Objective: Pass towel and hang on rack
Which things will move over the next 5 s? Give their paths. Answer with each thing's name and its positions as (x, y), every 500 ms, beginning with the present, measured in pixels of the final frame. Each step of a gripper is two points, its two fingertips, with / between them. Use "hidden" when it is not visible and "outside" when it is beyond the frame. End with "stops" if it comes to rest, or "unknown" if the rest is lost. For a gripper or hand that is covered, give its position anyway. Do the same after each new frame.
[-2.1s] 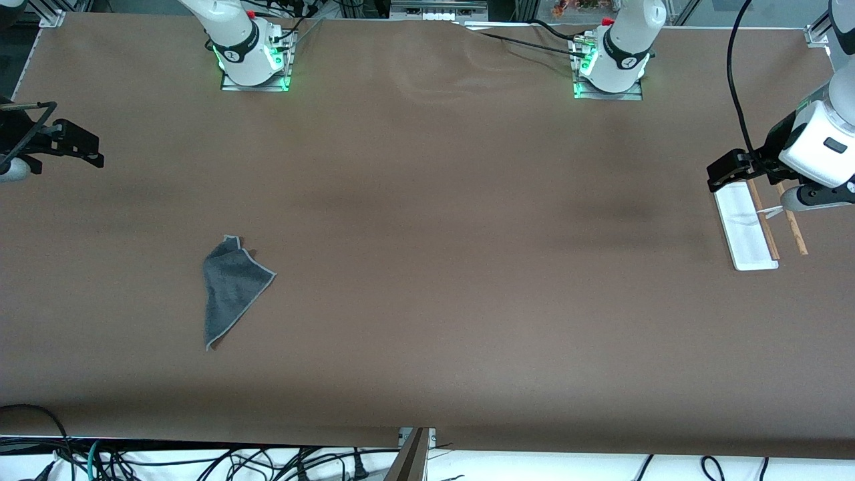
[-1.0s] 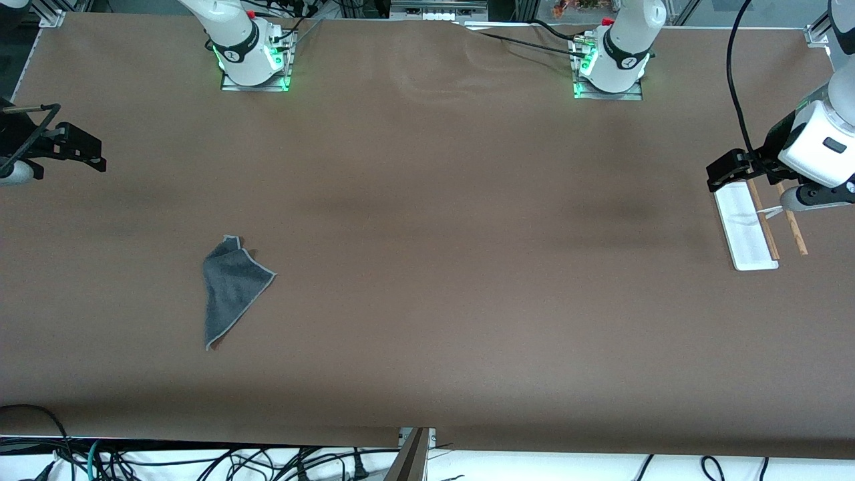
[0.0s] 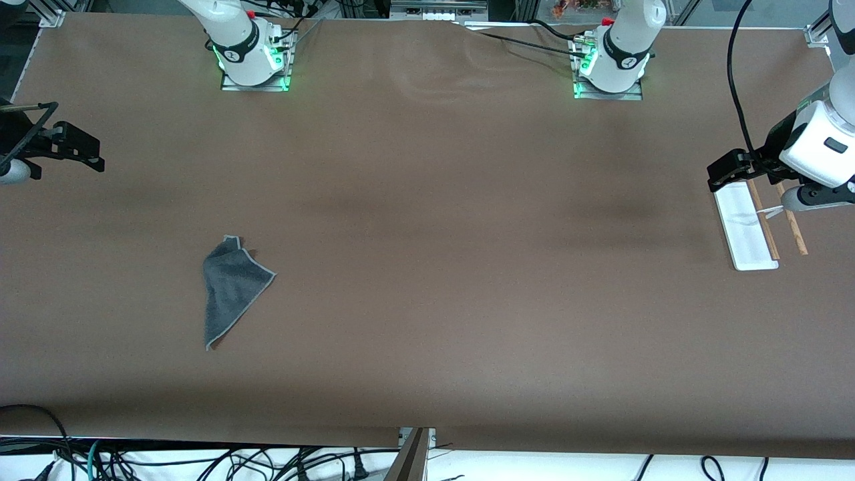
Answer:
grey and pink towel: (234, 287) (234, 287) (234, 287) (234, 287) (234, 287) (234, 287) (234, 287) (234, 288) (234, 290) (236, 297) (245, 304)
robot's right gripper: (41, 173)/(100, 167) (41, 173)/(100, 167) (43, 195)/(101, 188) (99, 252)/(150, 244) (157, 276)/(200, 266) (203, 284)/(241, 273) (225, 284)/(260, 273) (235, 283)/(267, 272) (243, 285)/(250, 283) (236, 289)/(238, 288) (224, 293)/(226, 293)

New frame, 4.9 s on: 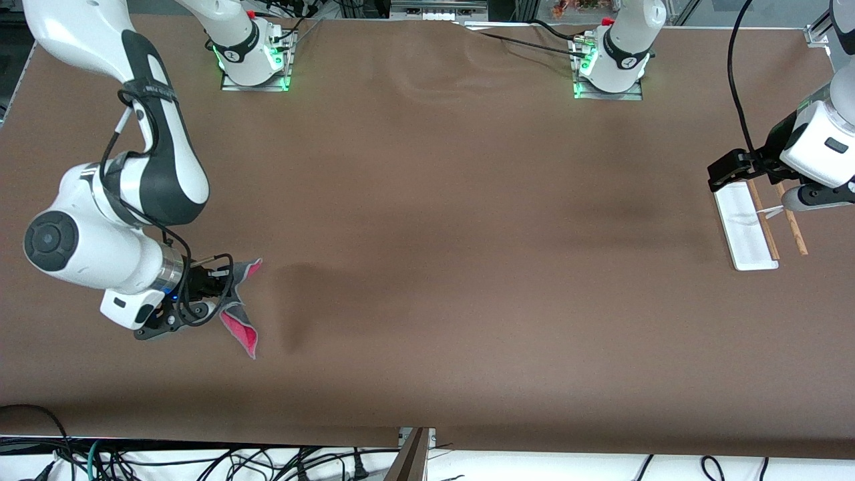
grey and pink towel: (236, 306) (277, 296) (338, 273) (399, 249) (422, 244) (428, 247) (429, 247) (429, 247) (429, 248) (428, 250) (478, 234)
robot's left gripper: (711, 186)/(765, 179) (711, 186)/(765, 179) (710, 186)/(765, 179) (692, 192)/(742, 187) (649, 194)/(693, 205) (554, 189)/(585, 209) (480, 198)/(506, 229) (445, 193)/(465, 230) (446, 203)/(456, 223) (450, 212)/(450, 213) (455, 215)/(455, 215)
robot's right gripper: (223, 294)/(226, 293) (264, 278)/(266, 278) (326, 245)/(328, 245) (397, 216)/(400, 216) (421, 221)/(423, 221) (425, 220)/(427, 220) (425, 221)/(428, 221) (425, 222)/(427, 222) (425, 222)/(427, 222) (423, 223)/(426, 223) (404, 223)/(438, 224)

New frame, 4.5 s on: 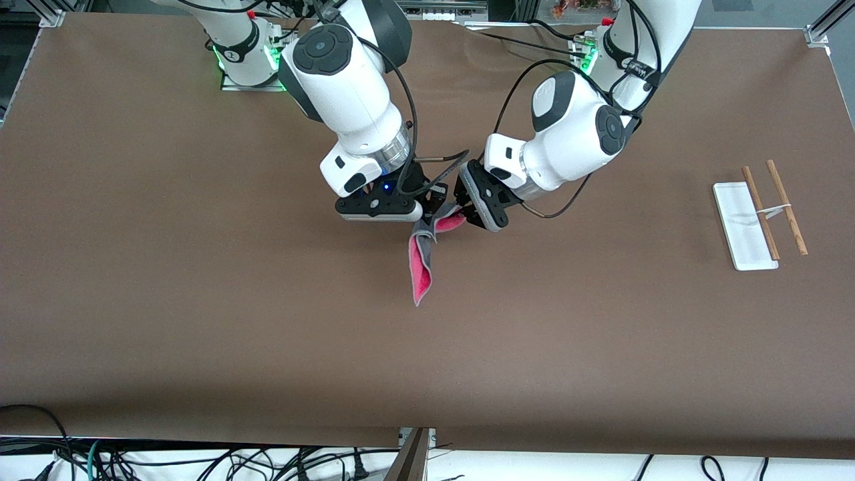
grey and pink towel: (427, 250) (482, 233) (536, 216) (596, 216) (697, 213) (750, 207) (768, 203) (778, 196) stops
robot's left gripper: (450, 212)/(450, 213) (457, 215)/(457, 215) (531, 203)/(532, 203) (627, 193)/(627, 194) (721, 185)/(722, 186) (782, 173)/(783, 173) (801, 171)/(801, 171) (828, 162)/(828, 163) (817, 176)/(818, 177) (817, 185)/(818, 186) (814, 190)/(814, 191)
robot's right gripper: (422, 223)/(427, 223) (402, 223)/(438, 225) (341, 249)/(389, 246) (220, 266)/(268, 258) (93, 242)/(144, 234) (39, 211)/(98, 206) (24, 161)/(84, 157) (34, 165)/(93, 161) (36, 168)/(94, 164) (50, 175)/(106, 170) (40, 175)/(98, 170)

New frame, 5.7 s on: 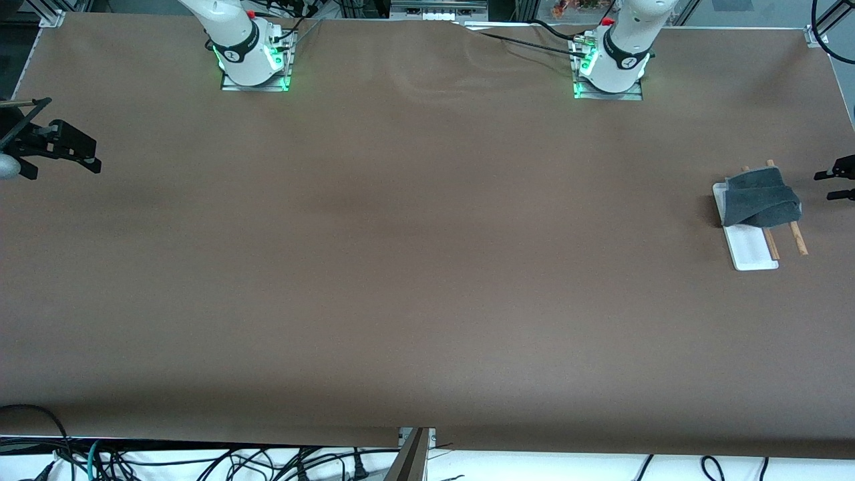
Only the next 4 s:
robot's left gripper: (815, 180)/(826, 197) (837, 192)/outside (841, 222)/outside (823, 224)/outside (787, 199)/(828, 221) (741, 190)/(785, 201) (712, 187)/(759, 192) (705, 183)/(753, 184) (713, 178)/(762, 179)

